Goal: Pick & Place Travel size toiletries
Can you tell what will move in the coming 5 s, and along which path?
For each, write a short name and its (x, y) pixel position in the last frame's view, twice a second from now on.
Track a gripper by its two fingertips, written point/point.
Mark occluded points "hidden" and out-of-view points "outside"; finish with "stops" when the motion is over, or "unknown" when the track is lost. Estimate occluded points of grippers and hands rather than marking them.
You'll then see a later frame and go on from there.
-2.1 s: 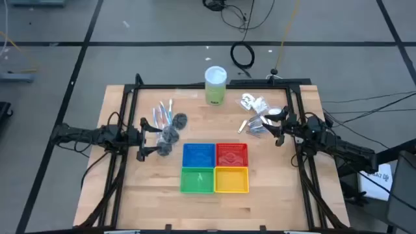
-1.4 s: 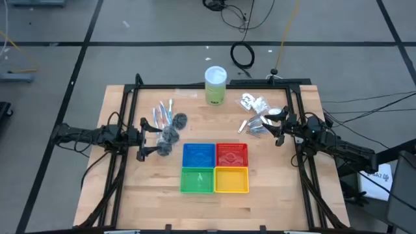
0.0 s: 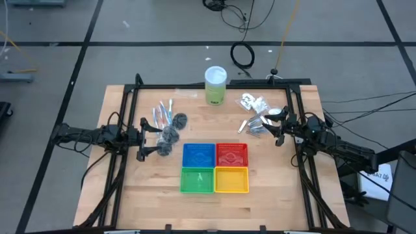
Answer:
robot's right gripper: (264, 123)/(266, 116) (264, 123)/(266, 116) (264, 123)/(266, 116) (264, 123)/(266, 116) (264, 123)/(266, 116) (264, 123)/(266, 116) (265, 121)/(266, 116) (266, 117)/(267, 112) (265, 107)/(270, 102) (273, 108)/(281, 104) (271, 114)/(280, 110)

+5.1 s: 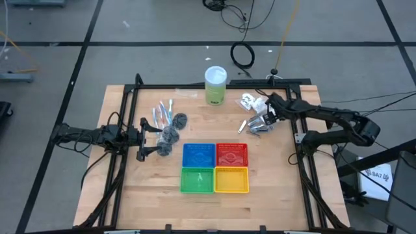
clear bag of white toiletries: (274, 114) (274, 114) (274, 114) (274, 114) (273, 113) (271, 111) (263, 111) (251, 116) (243, 130) (238, 153) (234, 174)
robot's right gripper: (272, 114)/(281, 110) (274, 117)/(283, 113) (274, 116)/(281, 113) (275, 115)/(280, 113) (276, 115)/(279, 113) (274, 111)/(277, 110) (260, 109)/(262, 108) (249, 114)/(250, 113) (241, 127)/(241, 125) (240, 155)/(239, 152) (235, 173)/(234, 171)

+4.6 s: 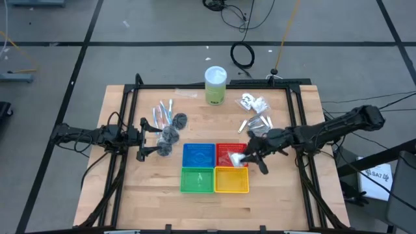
clear bag of white toiletries: (237, 159) (233, 177) (234, 183) stops
robot's right gripper: (239, 159)/(238, 156) (235, 177)/(235, 175) (236, 182)/(235, 180) (235, 181)/(233, 175) (235, 183)/(232, 174) (236, 172)/(233, 162) (234, 138)/(235, 128) (243, 116)/(249, 110) (252, 104)/(259, 99) (252, 107)/(258, 103) (252, 109)/(258, 105)

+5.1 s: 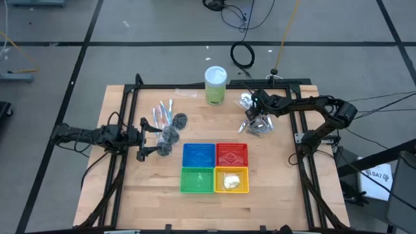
clear bag of white toiletries: hidden hidden hidden (256, 105) (252, 105) (247, 109) (241, 117) (235, 130) (229, 140) (226, 152) (226, 163)
robot's right gripper: (252, 109)/(258, 105) (253, 108)/(256, 106) (253, 107)/(255, 106) (253, 106)/(253, 106) (250, 104)/(250, 104) (244, 110)/(244, 110) (239, 119)/(239, 119) (233, 133)/(233, 133) (229, 140)/(229, 140) (228, 154)/(228, 153) (229, 172)/(229, 172)

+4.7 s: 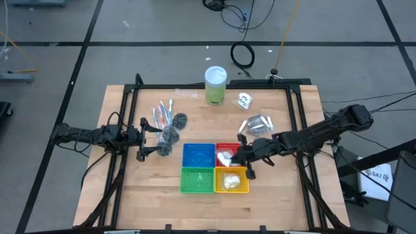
clear bag of white toiletries: (226, 158) (226, 167) (226, 175) (226, 181) (227, 184) (228, 187) (227, 185) (227, 181) (227, 177) stops
robot's right gripper: (228, 160)/(228, 160) (229, 182)/(229, 182) (227, 185)/(227, 185) (229, 185)/(228, 183) (229, 187)/(228, 179) (229, 184)/(227, 176) (233, 192)/(232, 191) (228, 189)/(228, 188) (227, 183)/(227, 183) (229, 171)/(229, 171) (228, 176)/(228, 176)

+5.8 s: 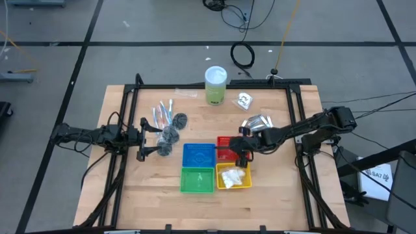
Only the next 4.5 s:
clear bag of small white items: (244, 101) (244, 101) (244, 101) (244, 101) (244, 101) (244, 101) (243, 101) (242, 101) (242, 101) (238, 110)
robot's right gripper: (232, 148)/(232, 148) (233, 157)/(233, 157) (230, 163)/(230, 163) (233, 158)/(233, 158) (240, 120)/(241, 118) (240, 100)/(247, 93) (239, 103)/(246, 96) (240, 105)/(245, 100) (242, 103)/(243, 102) (239, 104)/(239, 103)

